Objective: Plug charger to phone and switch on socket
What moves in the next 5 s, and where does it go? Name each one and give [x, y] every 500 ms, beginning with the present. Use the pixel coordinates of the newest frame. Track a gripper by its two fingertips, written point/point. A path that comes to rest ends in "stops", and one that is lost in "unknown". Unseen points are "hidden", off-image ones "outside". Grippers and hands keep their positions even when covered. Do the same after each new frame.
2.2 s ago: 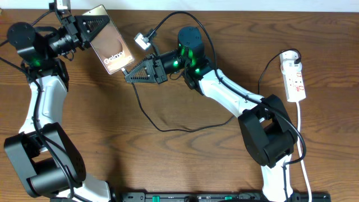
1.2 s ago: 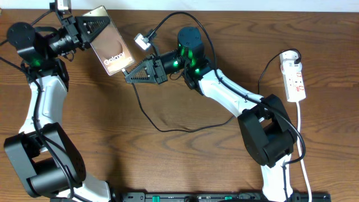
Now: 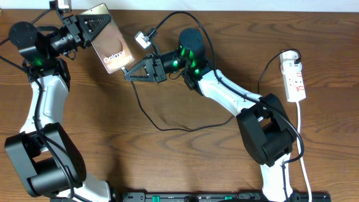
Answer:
Galaxy smartphone: [108, 38] [107, 35] [108, 34] [108, 33] [99, 37] [91, 38] [97, 45] [117, 61] [135, 83] [141, 93] [141, 94]
black charging cable: [208, 127] [207, 125] [207, 125] [207, 124] [205, 123] [201, 120] [204, 121] [212, 133] [223, 149] [227, 154] [228, 155]
robot's left gripper: [112, 20]/[112, 19] [110, 16]/[110, 16] [113, 14]/[113, 14] [114, 14]/[114, 14] [101, 17]/[101, 17] [92, 20]/[92, 19] [97, 23]/[97, 22] [122, 45]/[122, 44] [139, 72]/[140, 72] [143, 85]/[143, 84] [140, 86]/[142, 84]
robot's right gripper: [126, 76]/[126, 76] [125, 71]/[125, 71] [126, 68]/[126, 68] [125, 63]/[126, 63] [125, 57]/[129, 53] [136, 52]/[143, 54] [158, 64]/[174, 70] [179, 53]/[204, 55] stops

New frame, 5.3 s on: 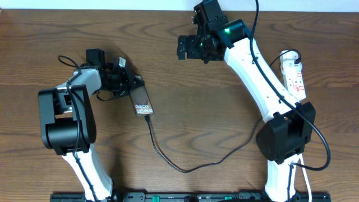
robot's left gripper: [140, 86]/[143, 84] [138, 86]/[146, 78] [134, 88]/[145, 78] [131, 89]/[142, 80] [128, 90]/[140, 81] [124, 94]/[137, 85] [122, 96]/[136, 87] [120, 98]/[134, 88] [110, 82]/[132, 72] [108, 68]/[132, 62] [108, 68]/[132, 62]
robot's right gripper: [179, 52]/[205, 54] [179, 52]/[205, 54] [179, 52]/[205, 54] [179, 52]/[205, 54] [179, 52]/[205, 54] [179, 52]/[205, 54] [179, 52]/[205, 54] [179, 52]/[205, 54] [179, 52]/[205, 53] [217, 34]/[241, 44] [304, 34]/[330, 53]

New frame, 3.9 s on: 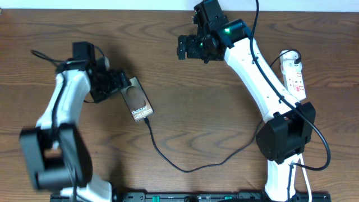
robot's left gripper: [111, 91]/[131, 80] [108, 68]/[132, 62] stops
robot's right gripper: [179, 52]/[205, 53] [200, 41]/[225, 48] [290, 28]/[314, 45] [336, 61]/outside [310, 70]/[335, 81] [298, 63]/[320, 68] [285, 67]/[304, 72] [282, 70]/[300, 75] [282, 69]/[300, 73] [280, 66]/[299, 72] [280, 66]/[299, 74]

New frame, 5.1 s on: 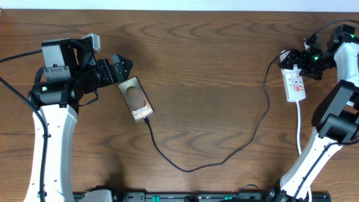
robot's left gripper: [108, 67]/[132, 62] [108, 69]/[132, 63] [108, 69]/[132, 63] [108, 69]/[132, 63] [108, 69]/[132, 63] [108, 69]/[132, 63] [108, 69]/[132, 63] [108, 69]/[132, 63] [109, 72]/[133, 66] [98, 79]/[129, 79] [91, 100]/[125, 105]
robot's right gripper: [280, 66]/[299, 74] [278, 65]/[297, 73] [277, 67]/[297, 75] [274, 71]/[294, 81] [284, 81]/[307, 90] [299, 73]/[326, 84] [330, 50]/outside stops

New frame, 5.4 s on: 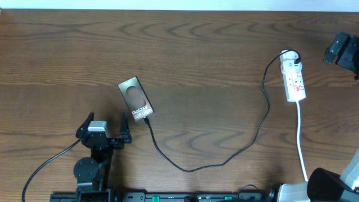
robot's right gripper: [329, 50]/outside [329, 50]/outside [329, 50]/outside [331, 48]/outside [299, 34]/[336, 41] [267, 96]/[297, 98] [261, 115]/[291, 115] [262, 115]/[294, 114] stops

